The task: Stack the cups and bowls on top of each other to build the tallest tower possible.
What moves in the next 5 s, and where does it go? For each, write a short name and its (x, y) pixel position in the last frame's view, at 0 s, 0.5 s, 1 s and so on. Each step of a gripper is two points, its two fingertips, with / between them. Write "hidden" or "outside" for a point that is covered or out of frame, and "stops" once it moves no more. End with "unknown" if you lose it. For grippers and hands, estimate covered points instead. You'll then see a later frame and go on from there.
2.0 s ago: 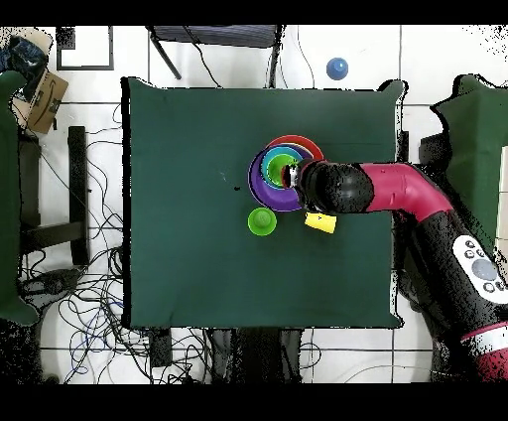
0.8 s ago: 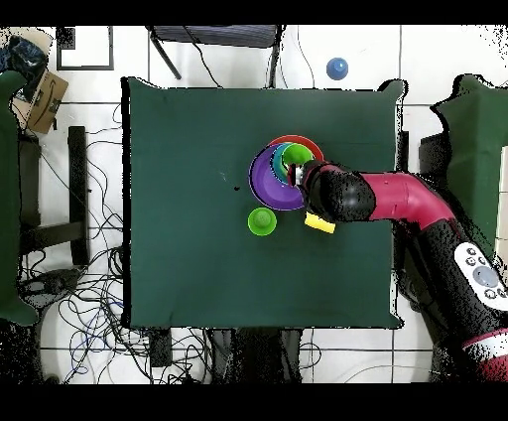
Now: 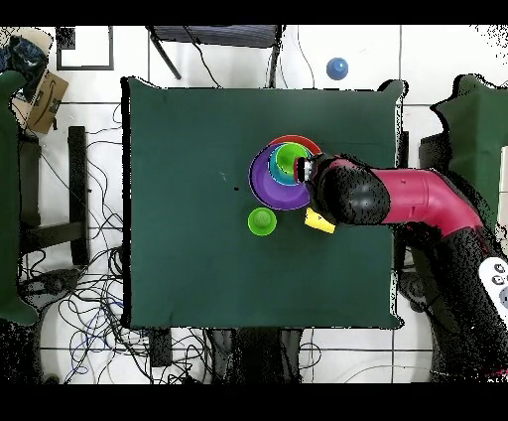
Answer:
gripper: (303, 157)/(320, 156) (309, 152)/(327, 151) (308, 152)/(326, 151) (313, 157)/(331, 156) (312, 163)/(331, 162) (300, 179)/(319, 178) (286, 198)/(305, 198) (269, 206)/(287, 208) (257, 202)/(274, 205) (258, 206)/(275, 210) (250, 211)/(266, 214)

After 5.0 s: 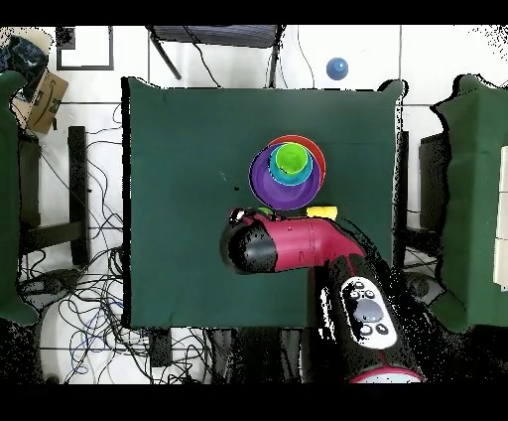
gripper: (249, 212)/(265, 215) (237, 215)/(252, 218) (240, 207)/(254, 210) (251, 205)/(266, 209) (255, 205)/(269, 209) (254, 205)/(268, 209) (249, 209)/(264, 212) (253, 209)/(268, 213) (251, 213)/(265, 217) (240, 215)/(254, 219) (242, 225)/(256, 229)

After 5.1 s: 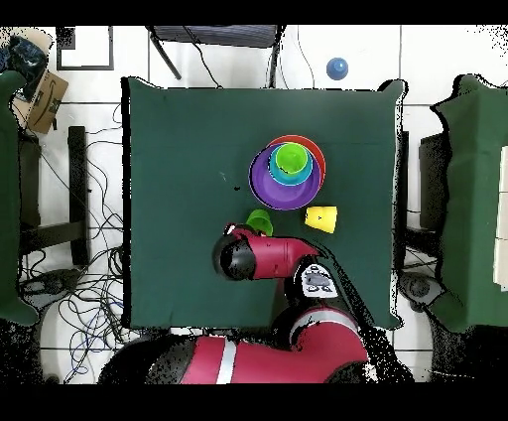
green cup: (260, 224) (264, 228) (264, 229) (263, 235) (259, 249) hidden (252, 272) (254, 238) (250, 206) (251, 188) (267, 178)
gripper: (242, 226)/(256, 230) (253, 227)/(253, 227) (252, 227)/(252, 227) (251, 233)/(251, 233) (246, 249)/(246, 249) (244, 267)/(244, 267) (243, 257)/(243, 257) (247, 218)/(247, 218) (241, 188)/(241, 188) (243, 172)/(243, 172) (262, 161)/(262, 161)

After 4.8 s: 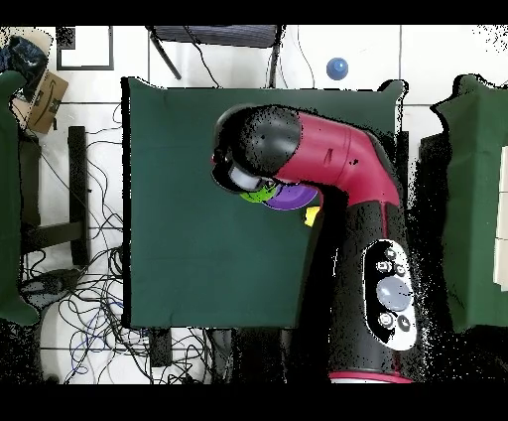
green cup: (258, 184) (277, 172) (277, 165) (276, 160) (283, 158) (288, 160) (290, 160) (291, 152) (294, 151) (300, 153) (300, 153)
gripper: (249, 168)/(249, 168) (269, 155)/(269, 155) (270, 152)/(270, 152) (264, 147)/(264, 147) (271, 145)/(271, 145) (278, 146)/(278, 146) (279, 145)/(279, 145) (279, 137)/(279, 137) (283, 137)/(283, 137) (288, 140)/(288, 140) (289, 140)/(289, 140)

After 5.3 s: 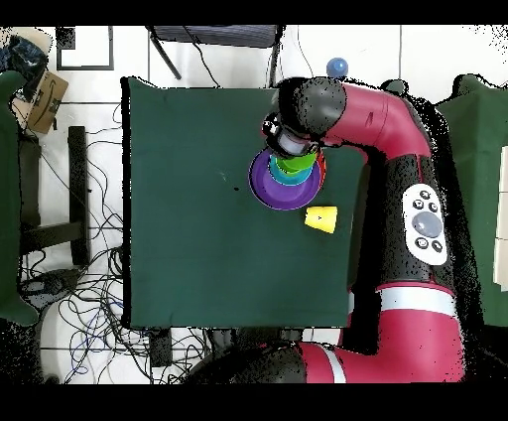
green cup: (300, 153) (300, 154) (299, 158) (297, 163) (296, 164) (294, 165) (291, 164) (290, 152) (290, 148) (288, 143) (288, 143)
gripper: (288, 140)/(288, 140) (288, 141)/(288, 141) (287, 146)/(287, 146) (283, 153)/(283, 153) (284, 151)/(284, 151) (281, 155)/(281, 155) (279, 155)/(279, 155) (274, 146)/(289, 154) (273, 146)/(288, 154) (275, 142)/(290, 150) (277, 140)/(293, 148)

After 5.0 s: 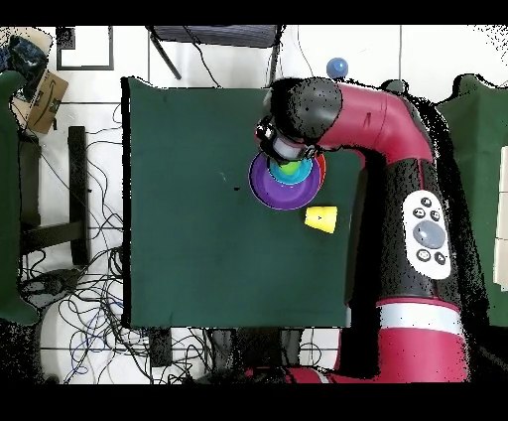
gripper: (277, 140)/(293, 148) (285, 146)/(301, 154) (301, 159)/(316, 169) (331, 188)/(345, 198) (361, 205)/(373, 216) (359, 205)/(371, 216) (342, 204)/(353, 214) (331, 202)/(342, 211) (324, 199)/(336, 208) (322, 200)/(333, 209) (321, 202)/(332, 210)

